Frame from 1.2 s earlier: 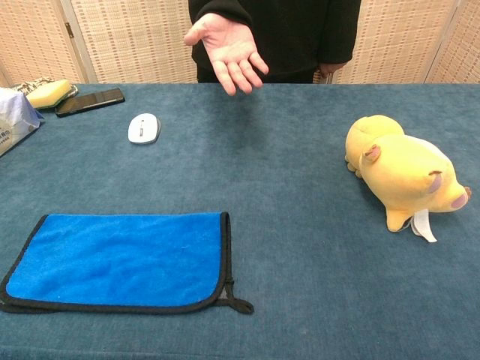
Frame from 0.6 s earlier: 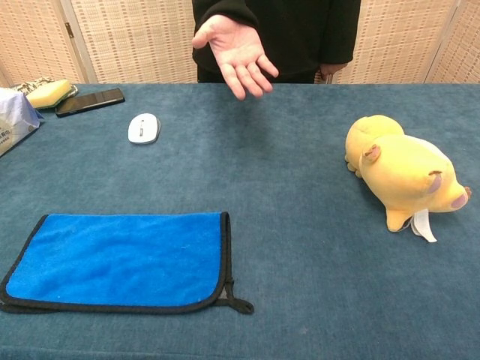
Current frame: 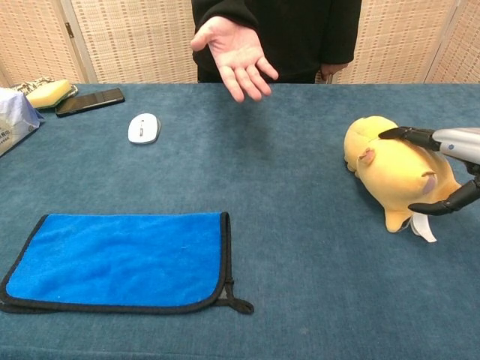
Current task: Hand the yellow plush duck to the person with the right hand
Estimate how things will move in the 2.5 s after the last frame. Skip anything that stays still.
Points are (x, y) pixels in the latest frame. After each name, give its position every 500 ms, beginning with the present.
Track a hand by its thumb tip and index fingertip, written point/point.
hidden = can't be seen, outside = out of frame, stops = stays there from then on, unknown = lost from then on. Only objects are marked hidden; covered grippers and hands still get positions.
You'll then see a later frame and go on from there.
yellow plush duck: (401, 171) (401, 159) (361, 72) (311, 17) (301, 8) (277, 10)
robot hand: (409, 207)/(379, 136) (389, 158)/(377, 123) (347, 63)/(340, 36) (301, 2)/(300, 0) (289, 0)/(293, 0) (385, 18)/(386, 0)
human hand on the left: (193, 47)/(240, 101) (190, 46)/(236, 101) (194, 42)/(240, 96) (216, 23)/(270, 76) (238, 0)/(294, 55) (227, 0)/(265, 56)

